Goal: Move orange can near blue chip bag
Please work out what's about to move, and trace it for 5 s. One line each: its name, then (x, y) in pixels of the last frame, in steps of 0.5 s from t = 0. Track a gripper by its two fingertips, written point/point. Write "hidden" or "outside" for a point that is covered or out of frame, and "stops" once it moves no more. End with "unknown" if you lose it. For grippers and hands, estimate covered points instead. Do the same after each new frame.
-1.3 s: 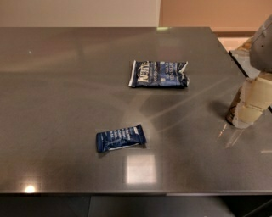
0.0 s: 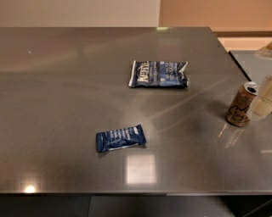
orange LaCroix can: (244, 104) (244, 104) (244, 104) (244, 103) (245, 99) (244, 99) (233, 91) (218, 80) (197, 76) (191, 79) (185, 82)
robot gripper: (251, 117)/(257, 54) (251, 115)/(261, 60) (250, 113)/(262, 64) (247, 111)/(259, 72) (244, 106)/(252, 85) (242, 105)/(251, 84) (233, 97)/(240, 76) (218, 87)/(224, 65) (198, 83)/(202, 62) (192, 85)/(196, 65) (186, 88)/(189, 67)

